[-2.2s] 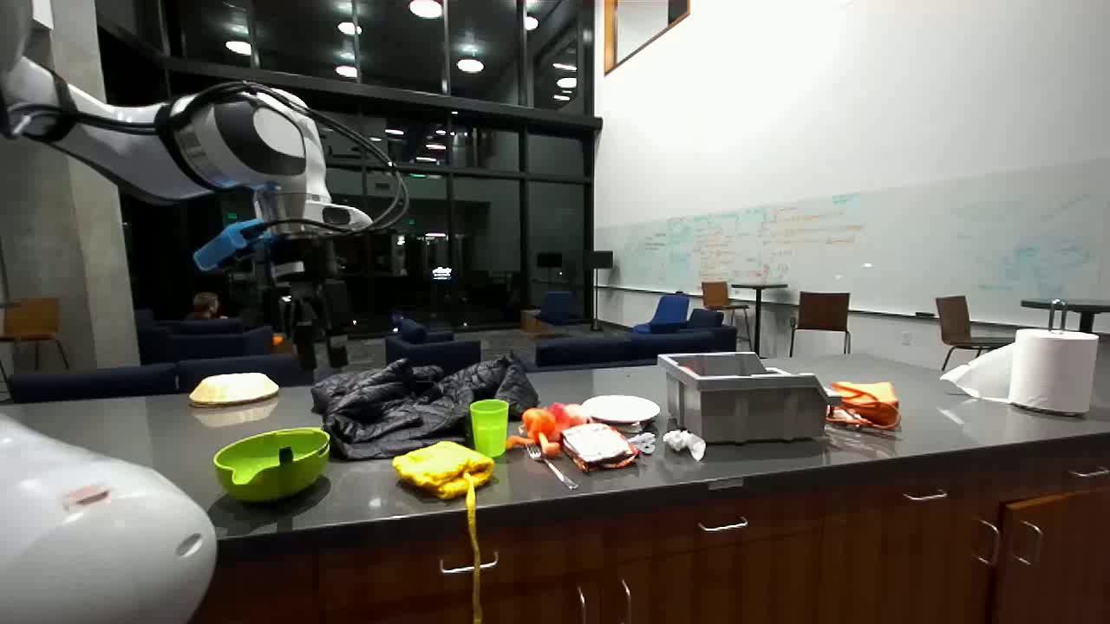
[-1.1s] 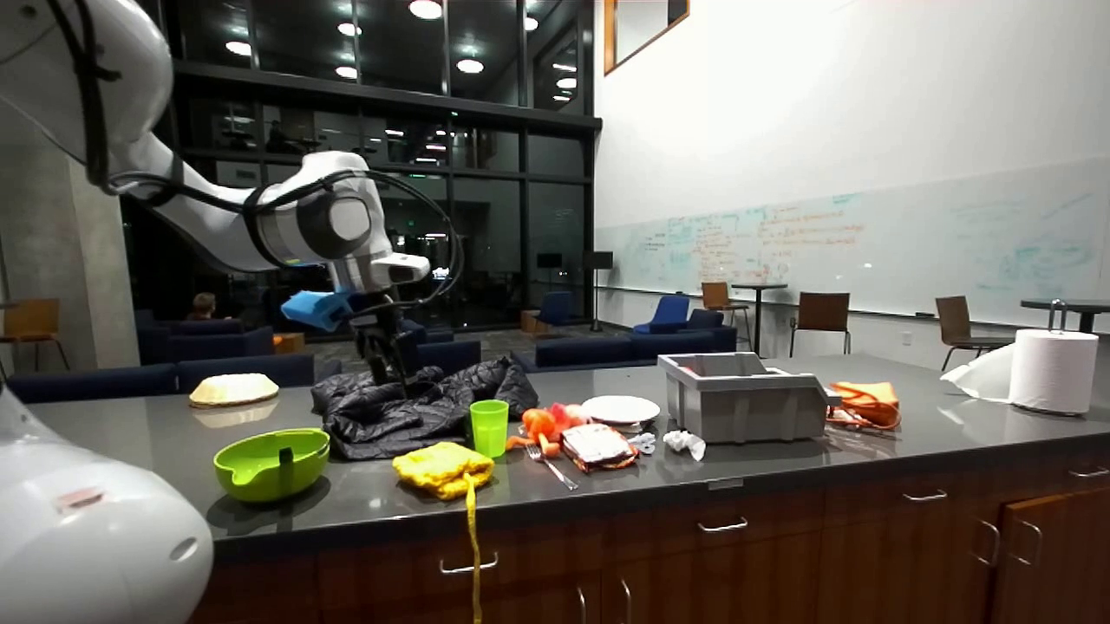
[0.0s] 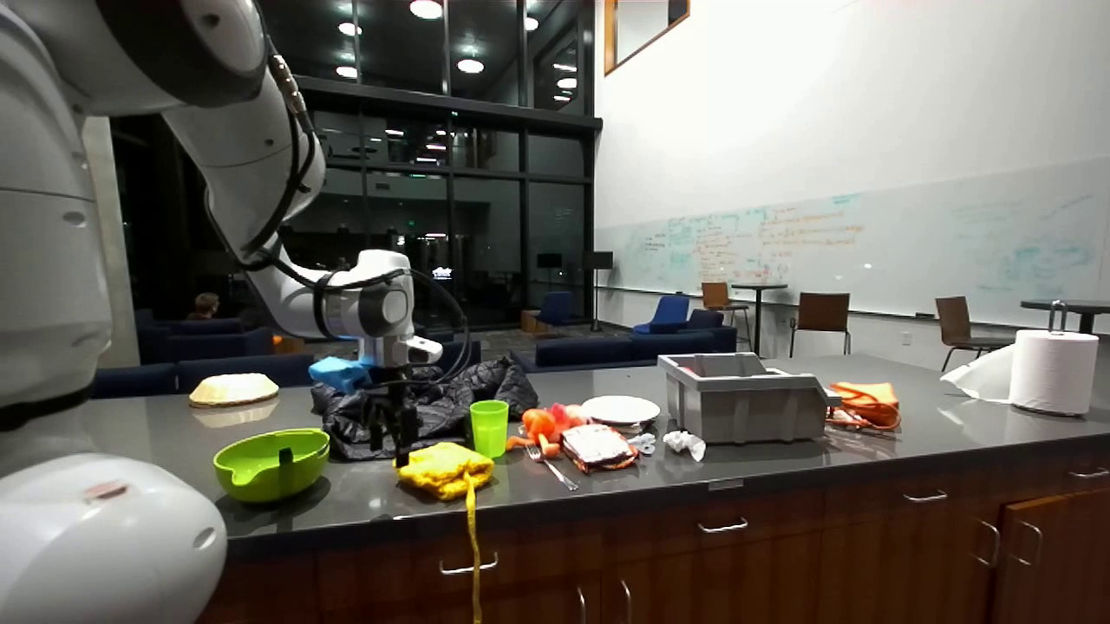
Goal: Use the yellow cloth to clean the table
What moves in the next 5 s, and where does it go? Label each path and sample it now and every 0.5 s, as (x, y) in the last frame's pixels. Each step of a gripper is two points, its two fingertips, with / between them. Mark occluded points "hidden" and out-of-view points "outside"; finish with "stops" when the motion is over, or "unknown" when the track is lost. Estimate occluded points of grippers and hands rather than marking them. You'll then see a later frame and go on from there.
yellow cloth: (444, 470) (444, 470) (444, 470) (444, 470) (444, 470) (444, 471) (444, 472) (445, 473) (441, 474) (432, 475) (407, 478)
gripper: (403, 466)/(378, 451) (403, 462)/(378, 447) (435, 456)/(409, 435) (440, 459)/(414, 438) (458, 473)/(433, 451) (462, 478)/(437, 457) (457, 471)/(430, 453) (455, 488)/(432, 476) (443, 483)/(435, 479) (432, 488)/(426, 485) (415, 492)/(410, 489)

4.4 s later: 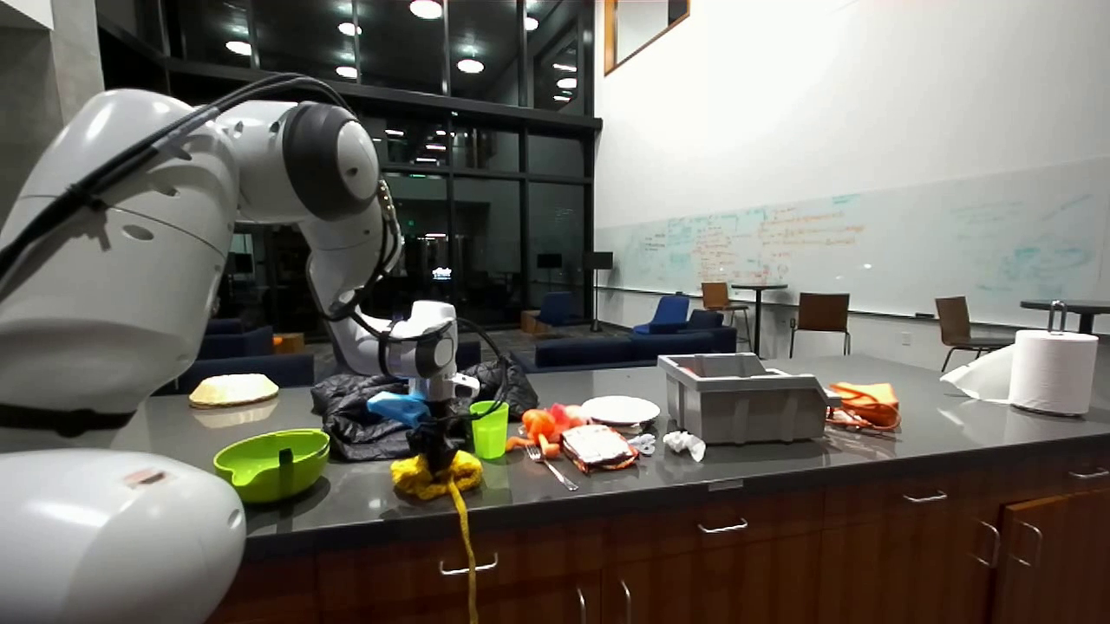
yellow cloth: (437, 475) (412, 478) (386, 480) (366, 480) (401, 478) (464, 473) (515, 473) (499, 472) (447, 474) (404, 477) (409, 478)
gripper: (434, 486)/(429, 484) (419, 491)/(413, 489) (391, 494)/(384, 492) (367, 492)/(360, 491) (388, 488)/(381, 486) (463, 483)/(458, 481) (520, 484)/(515, 481) (504, 483)/(499, 480) (445, 485)/(440, 482) (388, 490)/(382, 487) (400, 490)/(394, 487)

